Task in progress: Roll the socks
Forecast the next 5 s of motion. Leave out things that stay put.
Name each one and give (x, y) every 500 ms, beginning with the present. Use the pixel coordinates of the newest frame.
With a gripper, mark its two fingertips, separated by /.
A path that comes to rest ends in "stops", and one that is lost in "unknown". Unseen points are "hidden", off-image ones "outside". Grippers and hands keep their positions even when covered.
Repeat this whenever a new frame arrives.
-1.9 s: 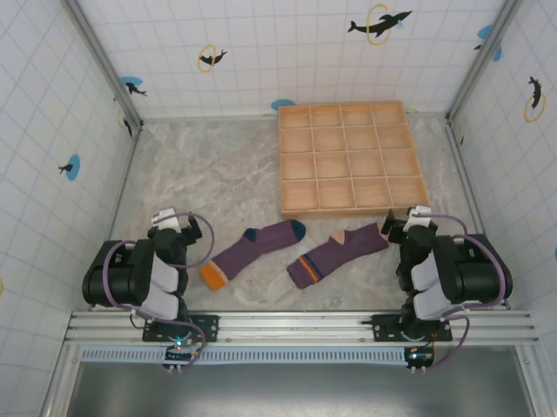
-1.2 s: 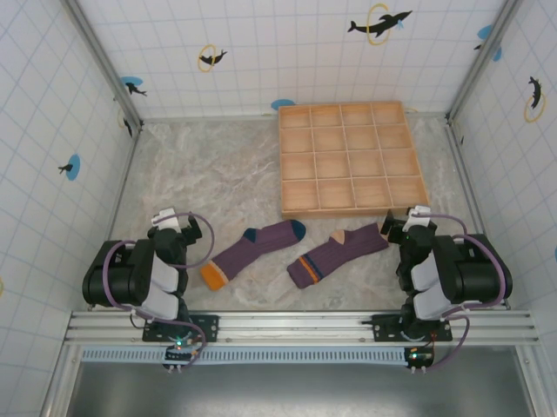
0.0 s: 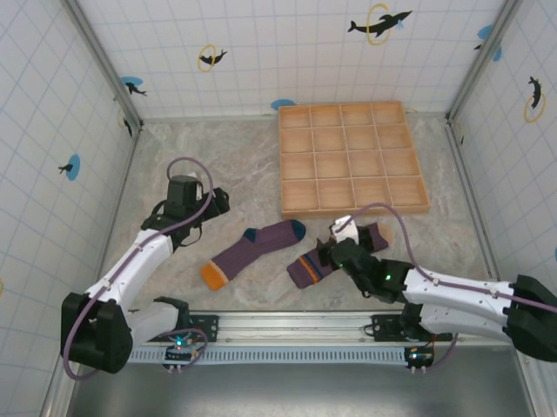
purple sock with striped cuff and tan toe: (340, 252) (340, 252) (340, 252) (340, 252) (343, 250) (348, 247) (356, 243) stops
robot's left gripper: (201, 206)/(226, 196) (236, 230)/(258, 218) (245, 235)/(266, 222) (247, 236)/(268, 222) (251, 236)/(270, 223) (267, 239)/(283, 230) (278, 245)/(293, 239) (289, 249)/(304, 243) (293, 254)/(306, 249) (305, 267)/(316, 263) (312, 264)/(320, 260)
robot's right gripper: (320, 238)/(351, 227) (301, 284)/(316, 265) (297, 290)/(307, 274) (296, 284)/(306, 270) (299, 278)/(300, 277) (309, 271)/(310, 271) (321, 261)/(322, 261) (326, 261)/(327, 261) (325, 267)/(326, 267) stops

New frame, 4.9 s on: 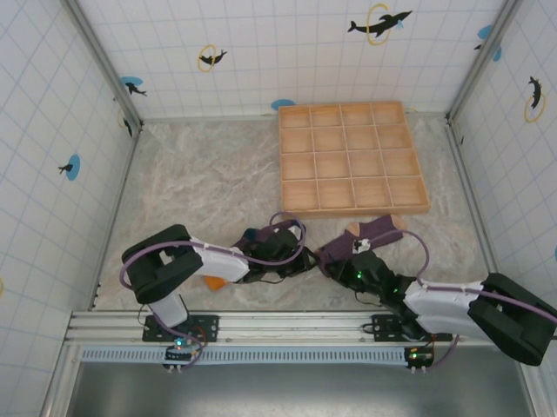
purple sock with striped cuff and tan toe: (359, 242) (359, 242) (356, 242) (337, 241) (332, 243) (329, 244) (331, 244) (334, 244) (336, 243) (337, 243) (341, 242)
robot's left gripper: (311, 265)/(319, 261) (316, 261)/(322, 258) (314, 259)/(315, 258) (291, 257)/(292, 256) (284, 257)/(285, 256) (284, 261)/(285, 261) (285, 260)/(287, 260) (292, 262)/(293, 262) (292, 264)/(294, 264) (292, 264)/(294, 263) (289, 254)/(305, 248)
robot's right gripper: (327, 266)/(328, 267) (326, 265)/(327, 266) (321, 262)/(327, 265) (305, 253)/(322, 249) (299, 279)/(312, 263) (293, 278)/(302, 262) (286, 279)/(293, 265) (290, 275)/(297, 264) (298, 275)/(306, 265) (301, 272)/(303, 270) (308, 269)/(309, 267)

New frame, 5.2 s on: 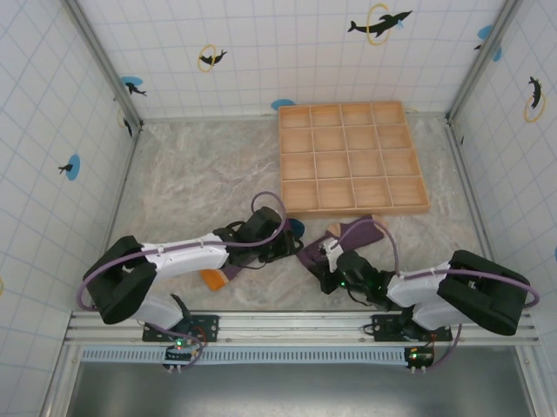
purple sock with striped cuff and tan toe: (342, 242) (348, 241) (353, 241) (354, 241) (356, 241) (357, 241) (357, 241) (349, 244) (341, 246) stops
robot's left gripper: (287, 250)/(302, 245) (293, 248)/(298, 246) (297, 257)/(306, 254) (305, 256)/(312, 253) (312, 253)/(319, 250) (317, 251)/(320, 250) (314, 250)/(315, 250) (304, 256)/(304, 255) (297, 257)/(298, 257) stops
robot's right gripper: (310, 267)/(312, 266) (317, 264)/(318, 264) (320, 261)/(322, 262) (319, 260)/(321, 261) (321, 259)/(322, 260) (322, 258)/(323, 259) (320, 254)/(329, 258) (310, 268)/(324, 258) (304, 272)/(314, 258) (297, 268)/(305, 257) (303, 271)/(310, 262)

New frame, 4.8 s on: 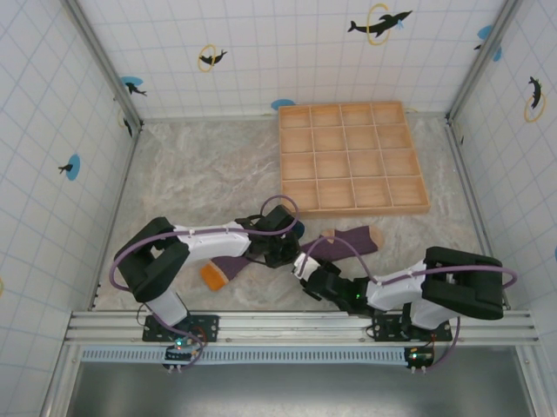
purple sock with striped cuff and tan toe: (340, 246) (344, 246) (348, 247) (352, 248) (356, 246) (357, 246) (360, 245) (360, 244) (358, 243) (342, 245) (331, 246)
robot's left gripper: (297, 259)/(298, 259) (298, 259)/(299, 259) (292, 257)/(309, 247) (299, 249)/(311, 242) (302, 253)/(313, 247) (314, 253)/(324, 249) (317, 255)/(326, 252) (324, 252)/(331, 250) (326, 249)/(328, 249) (299, 254)/(301, 253) (293, 257)/(295, 256)
robot's right gripper: (300, 271)/(308, 260) (306, 267)/(307, 265) (314, 266)/(316, 265) (321, 262)/(322, 262) (327, 264)/(329, 265) (331, 263)/(332, 264) (332, 262)/(333, 263) (333, 260)/(334, 261) (331, 254)/(338, 261) (313, 261)/(328, 257) (301, 273)/(314, 258)

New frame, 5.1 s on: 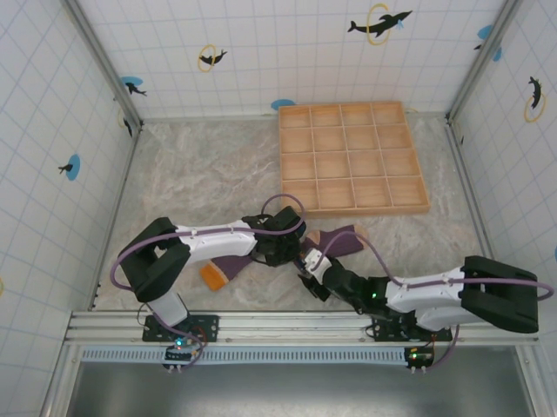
purple sock with striped cuff and tan toe: (331, 246) (332, 246) (332, 246) (337, 245) (340, 245) (344, 243) (344, 243) (346, 243) (335, 241) (330, 243) (329, 245)
robot's left gripper: (294, 257)/(296, 257) (295, 259)/(297, 258) (295, 259)/(298, 258) (289, 259)/(308, 249) (288, 251)/(309, 242) (297, 252)/(315, 245) (307, 256)/(316, 252) (313, 251)/(314, 251) (300, 251)/(301, 251) stops
robot's right gripper: (300, 274)/(312, 259) (299, 270)/(310, 257) (304, 265)/(305, 263) (312, 265)/(313, 263) (319, 262)/(320, 261) (322, 259)/(323, 259) (321, 257)/(322, 258) (322, 256)/(323, 257) (310, 259)/(327, 255) (301, 274)/(318, 255) (299, 268)/(311, 252)

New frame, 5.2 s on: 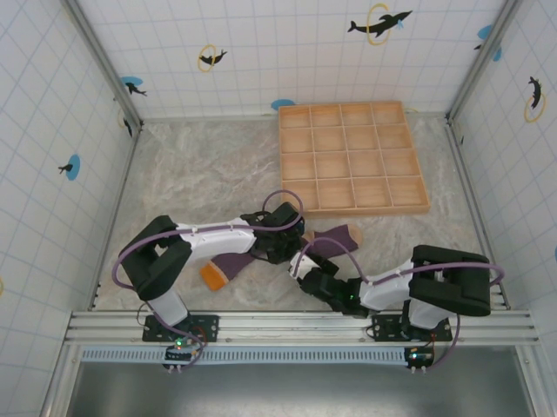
purple sock with striped cuff and tan toe: (328, 245) (330, 242) (335, 242) (340, 242) (341, 242) (342, 243) (337, 245) (332, 246) stops
robot's left gripper: (297, 255)/(299, 254) (286, 258)/(304, 249) (287, 248)/(307, 237) (298, 248)/(314, 240) (305, 249)/(316, 243) (310, 246)/(319, 242) (318, 243)/(319, 242) (302, 248)/(304, 248) (299, 252)/(301, 251) stops
robot's right gripper: (300, 265)/(309, 254) (307, 258)/(309, 256) (317, 256)/(319, 256) (322, 254)/(324, 254) (324, 252)/(325, 253) (324, 251)/(325, 252) (325, 250)/(330, 253) (318, 259)/(335, 254) (311, 271)/(326, 255) (304, 266)/(319, 250) (304, 263)/(314, 252)

